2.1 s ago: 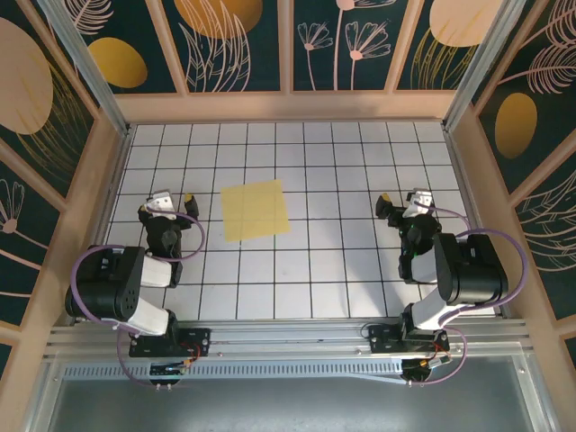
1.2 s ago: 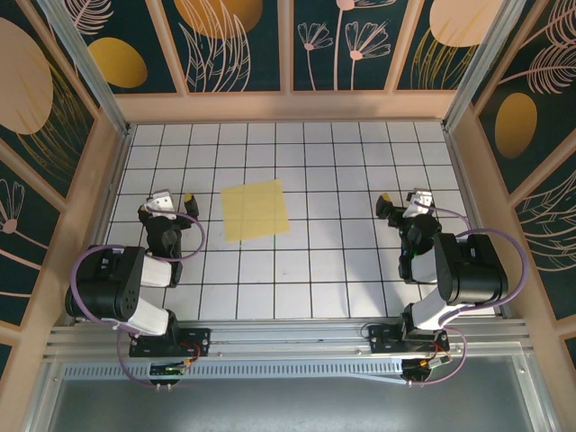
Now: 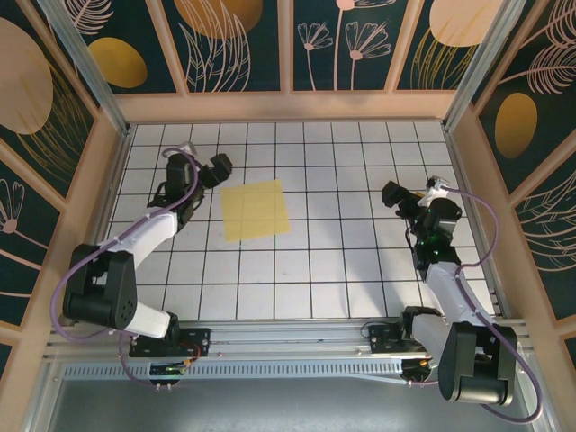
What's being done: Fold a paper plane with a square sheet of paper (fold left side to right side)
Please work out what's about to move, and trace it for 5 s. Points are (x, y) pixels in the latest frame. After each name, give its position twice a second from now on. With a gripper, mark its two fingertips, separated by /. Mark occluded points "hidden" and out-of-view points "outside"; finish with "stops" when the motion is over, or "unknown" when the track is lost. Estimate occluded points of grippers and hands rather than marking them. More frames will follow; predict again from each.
yellow square paper: (255, 210) (256, 210) (257, 211) (264, 215) (282, 228) (283, 230) (283, 230) (283, 230) (283, 229) (289, 221) (300, 209)
robot's left gripper: (198, 173)/(223, 160) (245, 184)/(270, 174) (251, 202)/(276, 193) (262, 211)/(287, 204) (281, 225)/(307, 221) (274, 210)/(301, 205) (260, 229)/(279, 225) (260, 236)/(274, 232) (261, 237)/(274, 233) (262, 235)/(275, 232) (261, 231)/(276, 227)
robot's right gripper: (390, 183)/(414, 194) (381, 188)/(403, 201) (380, 189)/(403, 202) (381, 191)/(403, 205) (380, 193)/(399, 204) (334, 192)/(352, 197) (304, 203)/(322, 206) (297, 204)/(316, 205) (296, 207)/(315, 207) (290, 214)/(305, 213) (289, 221)/(294, 220)

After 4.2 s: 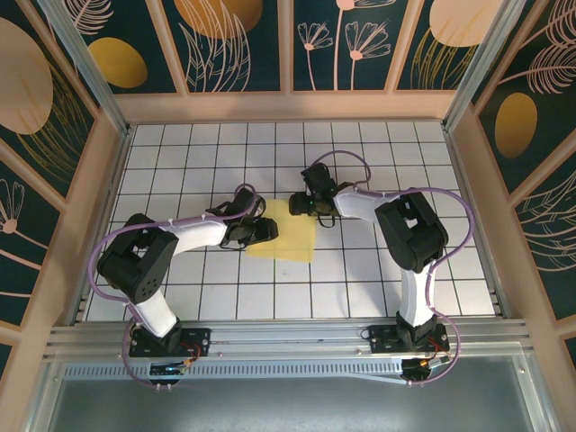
yellow square paper: (283, 229) (294, 216) (304, 204) (316, 189) (317, 179) (315, 175) (314, 176) (310, 179) (303, 189) (290, 221) (288, 229)
robot's left gripper: (261, 236)/(274, 233) (263, 235)/(275, 231) (255, 220)/(274, 214) (245, 184)/(268, 187) (273, 169)/(287, 182) (277, 166)/(289, 183) (276, 163)/(289, 182) (284, 171)/(286, 177) (281, 180)/(282, 181) (272, 217)/(272, 217) (264, 230)/(265, 230)
robot's right gripper: (295, 208)/(313, 208) (289, 218)/(301, 217) (290, 218)/(293, 218) (322, 175)/(323, 176) (322, 167)/(322, 167) (322, 167)/(322, 167) (325, 172)/(325, 171) (325, 173)/(324, 173) (328, 165)/(336, 162) (336, 178)/(349, 181) (314, 210)/(316, 211)

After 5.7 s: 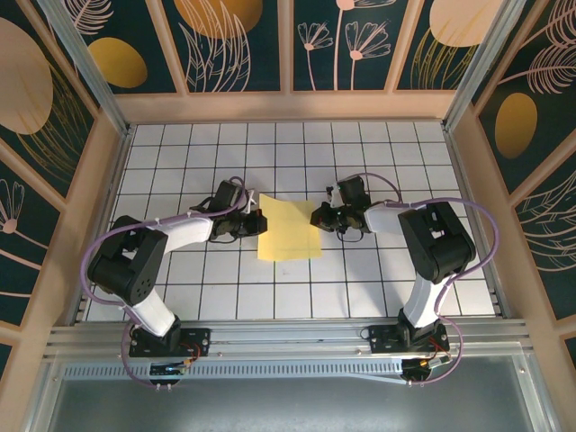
yellow square paper: (289, 229) (289, 229) (292, 228) (297, 227) stops
robot's left gripper: (266, 227)/(266, 227) (266, 226)/(267, 226) (267, 220)/(275, 218) (280, 214)/(291, 213) (285, 216)/(295, 215) (289, 219)/(292, 218) (290, 219)/(291, 218) (290, 219)/(291, 219) (288, 218)/(292, 218) (277, 207)/(289, 207) (281, 216)/(293, 215)

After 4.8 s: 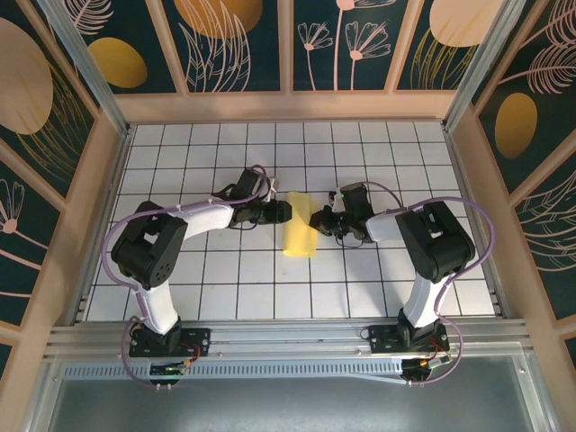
robot's left gripper: (277, 216)/(290, 215) (283, 219)/(292, 218) (285, 221)/(293, 221) (285, 221)/(297, 221) stops
robot's right gripper: (308, 224)/(309, 224) (309, 225)/(309, 226) (317, 212)/(325, 216) (336, 207)/(346, 213) (336, 209)/(346, 214) (336, 209)/(346, 214) (337, 210)/(346, 216) (337, 210)/(346, 216) (336, 210)/(346, 216) (336, 211)/(345, 216) (333, 210)/(340, 215)

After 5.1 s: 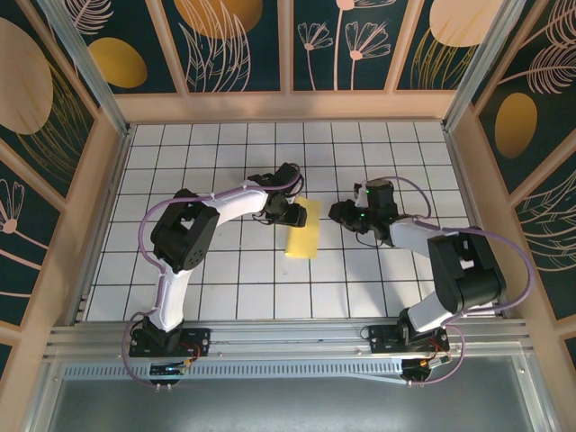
robot's left gripper: (284, 221)/(299, 223) (284, 221)/(299, 223) (284, 221)/(299, 223) (277, 209)/(296, 211) (300, 214)/(303, 214) (297, 223)/(298, 223) (290, 227)/(291, 227) (281, 223)/(281, 223) (298, 223)/(298, 223) (295, 228)/(295, 228) (295, 228)/(295, 228)
robot's right gripper: (329, 213)/(334, 216) (311, 224)/(311, 224) (312, 229)/(312, 229) (312, 229)/(313, 229) (312, 229)/(313, 229) (312, 229)/(313, 229) (312, 229)/(312, 229) (312, 229)/(312, 229) (312, 229)/(312, 229) (311, 228)/(312, 229) (309, 222)/(309, 222)

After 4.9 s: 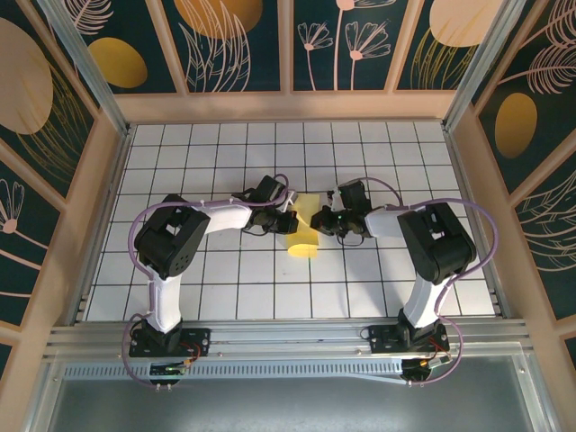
robot's left gripper: (295, 228)/(295, 228) (295, 228)/(295, 228) (295, 228)/(295, 228) (290, 235)/(290, 235) (283, 244)/(284, 244) (295, 224)/(296, 224) (293, 237)/(293, 237) (288, 245)/(289, 245) (283, 251)/(284, 251) (295, 238)/(295, 238) (292, 248)/(292, 248)
robot's right gripper: (310, 226)/(311, 226) (303, 214)/(303, 214) stops

